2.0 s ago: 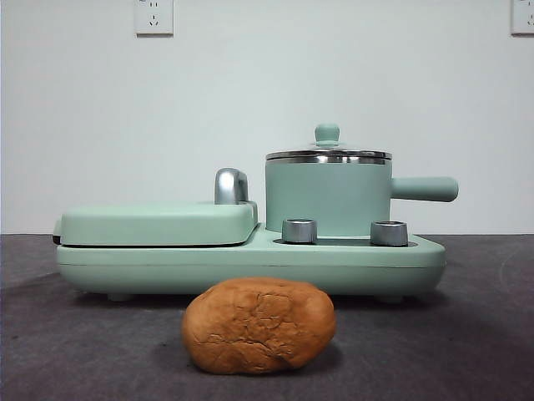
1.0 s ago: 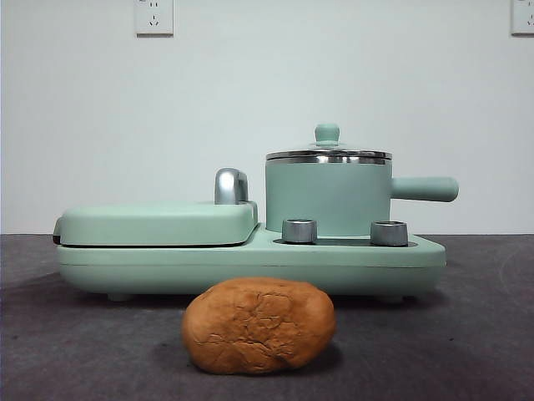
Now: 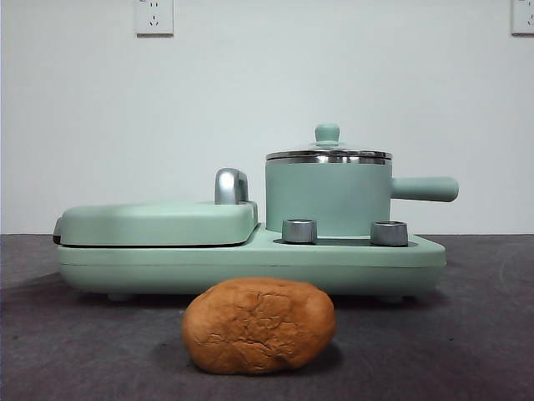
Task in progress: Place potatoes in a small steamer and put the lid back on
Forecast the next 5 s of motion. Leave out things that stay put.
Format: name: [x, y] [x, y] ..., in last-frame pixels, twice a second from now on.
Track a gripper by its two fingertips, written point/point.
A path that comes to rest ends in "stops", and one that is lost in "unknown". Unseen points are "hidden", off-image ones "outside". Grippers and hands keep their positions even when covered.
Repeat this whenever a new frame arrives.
glass lid with green knob: [329, 148] [329, 148] [329, 148] [329, 148] [329, 148] [329, 148] [329, 148] [326, 145] [327, 145] [329, 146] [326, 121]
left gripper: outside [206, 13]/[235, 0] [256, 39]/[286, 26] [303, 85]/[333, 73] [316, 122]/[347, 114] [315, 139]/[345, 133] [311, 144]/[343, 139] [329, 140]/[340, 137] [330, 140]/[341, 137] [333, 139]/[344, 137] [330, 110]/[341, 107]

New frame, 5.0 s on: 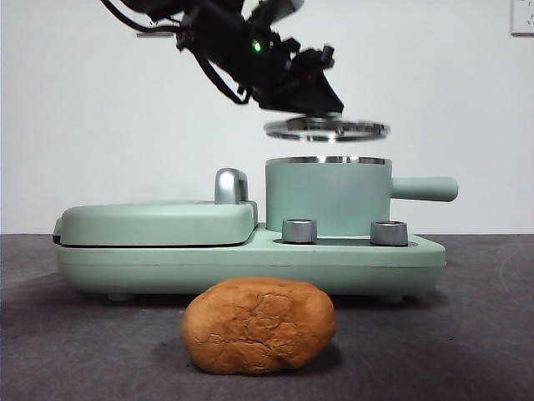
glass lid with green knob: [327, 124] [302, 51] [254, 36] [192, 30] [129, 15] [117, 16] stops
brown potato: [259, 326] [259, 326] [259, 326] [259, 326] [259, 326] [259, 326] [259, 326] [246, 332] [284, 185] [322, 73] [337, 97]
left gripper: [331, 113]/[342, 110] [309, 34]/[320, 31] [261, 3]/[271, 1] outside outside outside outside outside outside outside outside
right gripper: outside outside [510, 18]/[516, 29] [453, 72]/[471, 88] [372, 151]/[388, 163] [294, 243]/[318, 239] [273, 317]/[300, 301] [272, 341]/[288, 324] [306, 170]/[347, 177] [332, 60]/[377, 65] [341, 88]/[378, 91]

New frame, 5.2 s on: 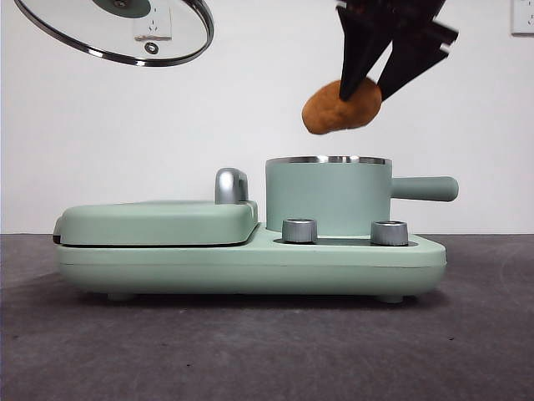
glass lid with green knob: [114, 16] [114, 16] [114, 16] [114, 16] [120, 10] [147, 2] [204, 24] [275, 74] [311, 102] [321, 124] [325, 131]
brown potato: [342, 105] [326, 147] [325, 179] hidden hidden hidden hidden hidden hidden hidden hidden
left gripper: outside outside outside outside outside outside outside [282, 55]/[292, 52] [316, 88]/[327, 84] [325, 113]/[335, 110] [329, 121]/[339, 117]
right gripper: [344, 99]/[379, 100] [327, 141]/[358, 142] [324, 174]/[351, 175] [328, 133]/[360, 136] [332, 87]/[368, 93] outside outside outside outside outside outside

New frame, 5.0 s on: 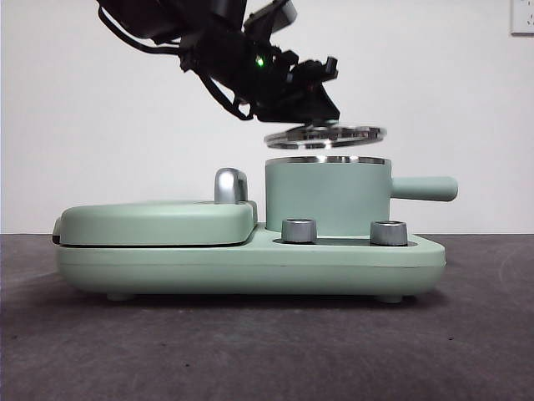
glass lid with green knob: [325, 130] [324, 140] [326, 143] [328, 147] stops
left gripper: [329, 120]/[339, 117] [329, 131]/[339, 129] [330, 138]/[341, 135] [333, 141]/[344, 138] [327, 142]/[346, 139] [317, 139]/[347, 136] [295, 114]/[323, 105] [219, 82]/[247, 66] [129, 68]/[159, 48] [41, 71]/[75, 48] [1, 62]/[38, 35]

